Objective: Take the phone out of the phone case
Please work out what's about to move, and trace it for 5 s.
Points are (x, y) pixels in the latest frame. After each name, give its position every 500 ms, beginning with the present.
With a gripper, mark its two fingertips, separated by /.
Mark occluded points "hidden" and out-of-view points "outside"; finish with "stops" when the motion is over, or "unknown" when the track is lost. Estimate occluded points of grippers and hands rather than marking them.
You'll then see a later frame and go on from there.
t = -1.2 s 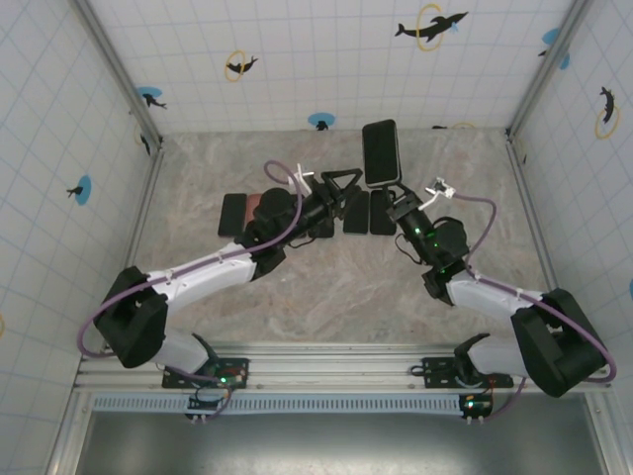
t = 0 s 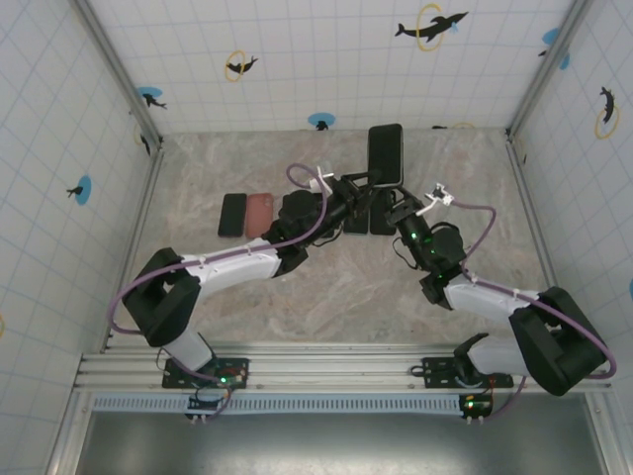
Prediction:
black smartphone: (385, 155) (390, 158) (393, 163) (399, 166) (402, 165) (408, 188) (414, 214) (423, 207) (425, 208) (424, 213) (423, 214)
black phone case: (386, 155) (391, 159) (394, 163) (400, 165) (405, 161) (442, 172) (481, 188) (465, 202) (461, 208) (458, 214) (456, 219)
robot's left gripper: (380, 183)/(380, 173) (385, 173)/(385, 171) (390, 181)/(390, 180) (395, 186)/(395, 184) (403, 182)/(403, 181) (411, 199)/(411, 198) (413, 228)/(413, 226) (422, 222)/(423, 220) (424, 221)/(425, 219) (419, 229)/(425, 221) (414, 231)/(425, 218)
robot's right gripper: (386, 178)/(386, 179) (389, 183)/(389, 183) (402, 186)/(402, 187) (404, 188)/(404, 188) (392, 182)/(393, 182) (449, 182)/(450, 182) (476, 203)/(476, 203) (463, 216)/(464, 217) (460, 220)/(461, 221) (457, 227)/(458, 227) (456, 228)/(457, 228)

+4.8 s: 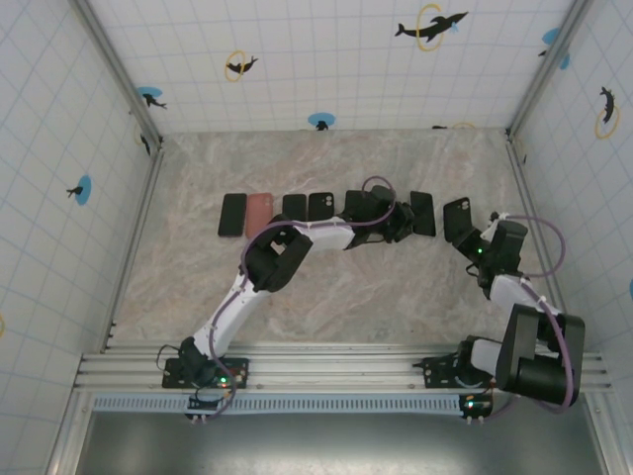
black phone case: (457, 220) (453, 217) (450, 215) stops
robot's left gripper: (416, 230)/(426, 218) (413, 228)/(425, 215) (416, 215)/(429, 201) (416, 212)/(429, 198) (415, 211)/(428, 197) (414, 209)/(427, 195) (391, 205)/(410, 192) (319, 207)/(348, 208) (237, 235)/(269, 238) (207, 248)/(241, 248) (210, 247)/(242, 247)
robot's right gripper: (457, 230)/(458, 231) (453, 222)/(453, 222) (453, 225)/(453, 225) (451, 224)/(452, 225) (447, 220)/(453, 226) (447, 221)/(457, 232) (447, 222)/(465, 235) (406, 214)/(435, 214) (424, 252)/(458, 251) (432, 248)/(466, 249) (432, 243)/(465, 244)

